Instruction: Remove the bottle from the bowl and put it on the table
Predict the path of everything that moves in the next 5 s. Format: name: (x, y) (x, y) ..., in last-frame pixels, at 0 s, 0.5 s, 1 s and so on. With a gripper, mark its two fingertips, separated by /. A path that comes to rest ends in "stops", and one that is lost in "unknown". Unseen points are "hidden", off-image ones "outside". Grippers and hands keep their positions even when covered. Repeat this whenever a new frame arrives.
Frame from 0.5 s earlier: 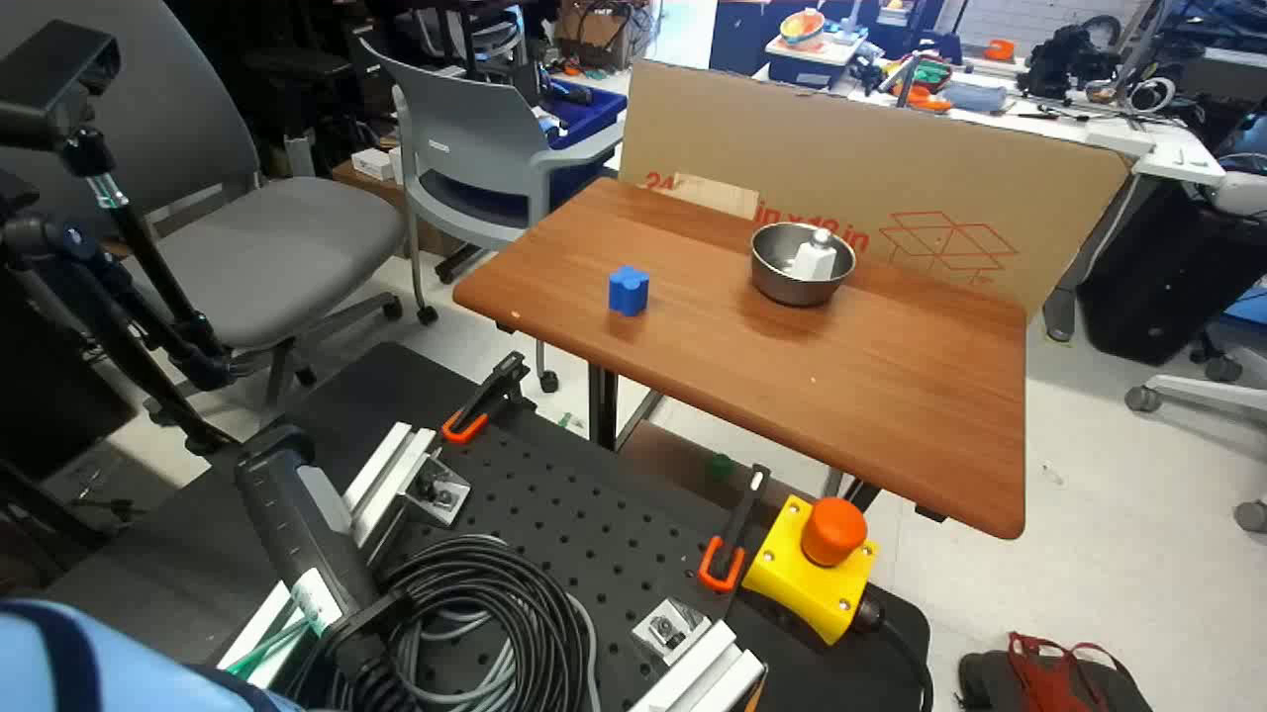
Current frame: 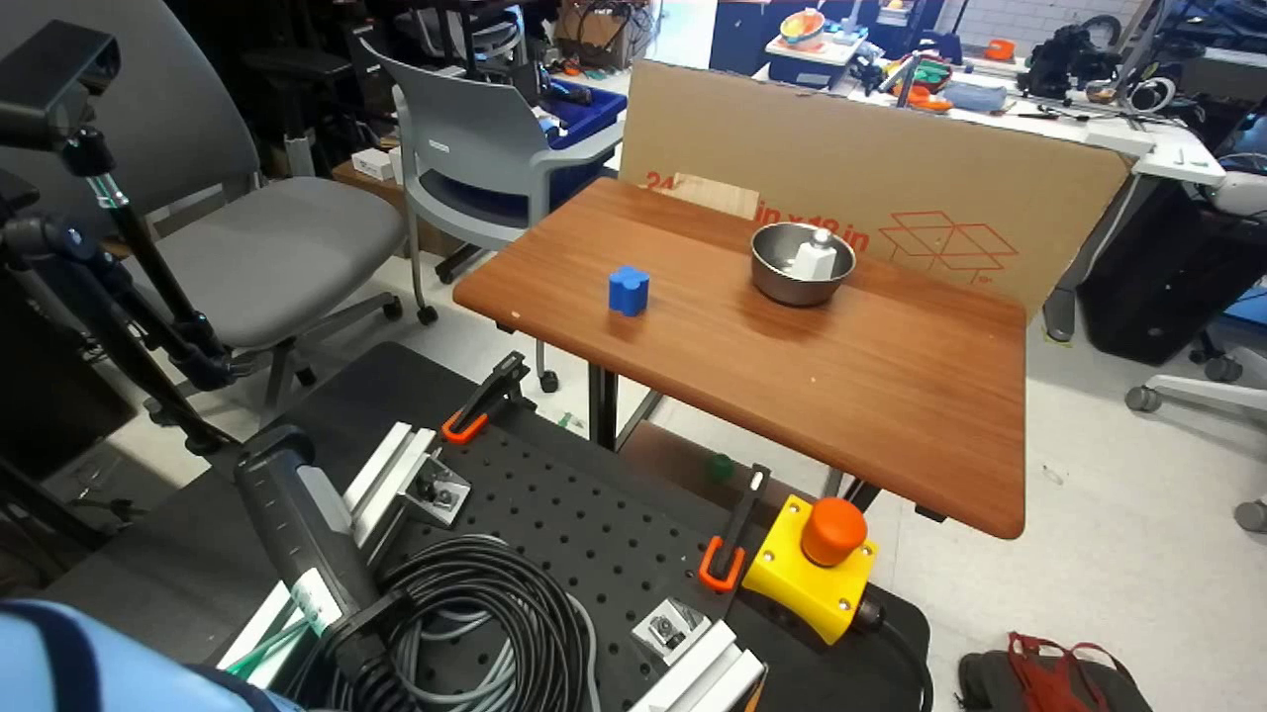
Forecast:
white bottle with silver cap: (810, 263) (810, 263) (810, 263) (810, 263) (810, 263) (810, 263) (810, 263) (809, 260) (806, 251) (806, 272) (807, 293)
gripper: outside outside (780, 75)/(672, 52) (848, 113)/(765, 82) (861, 152)/(786, 122) (873, 210)/(801, 183) (867, 246)/(797, 223) (848, 259)/(807, 245) (827, 234)/(804, 228) (821, 139)/(793, 135) (798, 226)/(766, 222)

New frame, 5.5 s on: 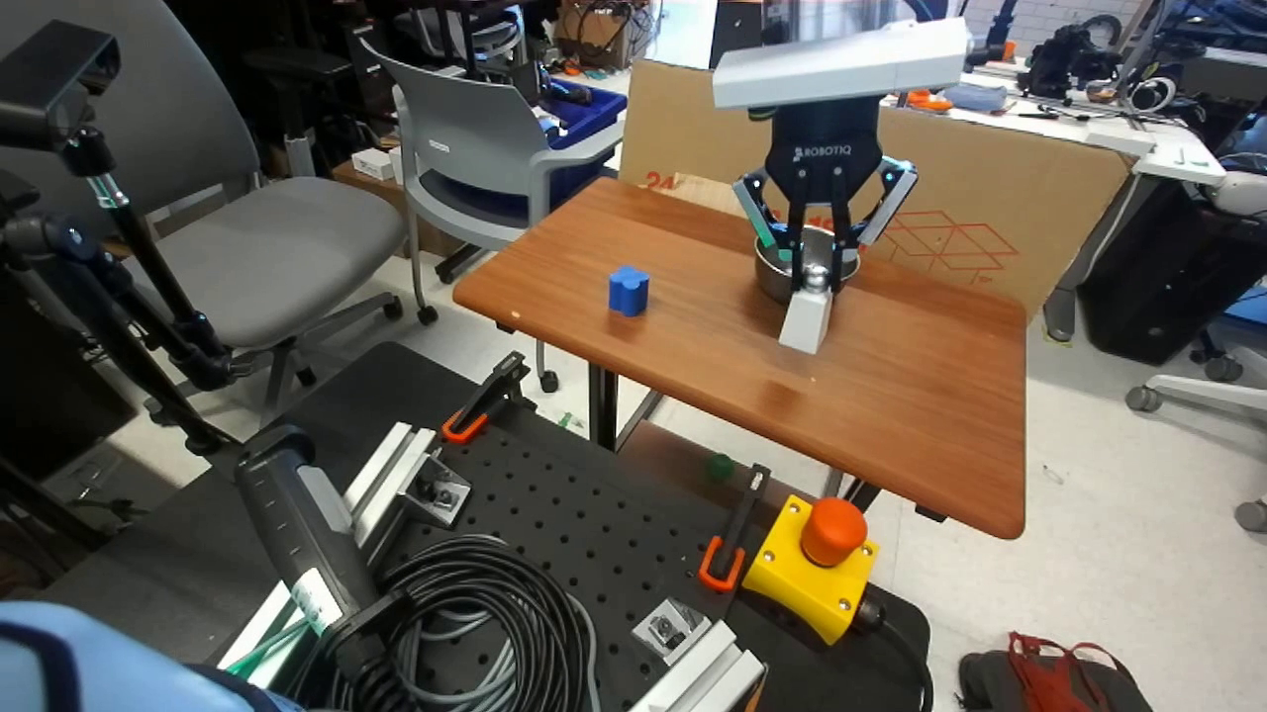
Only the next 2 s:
white bottle with silver cap: (808, 312) (823, 353) (831, 368) stops
gripper: (832, 287)/(800, 287) (851, 334)/(820, 335) (870, 334)/(804, 336) (821, 245)/(717, 230) unknown

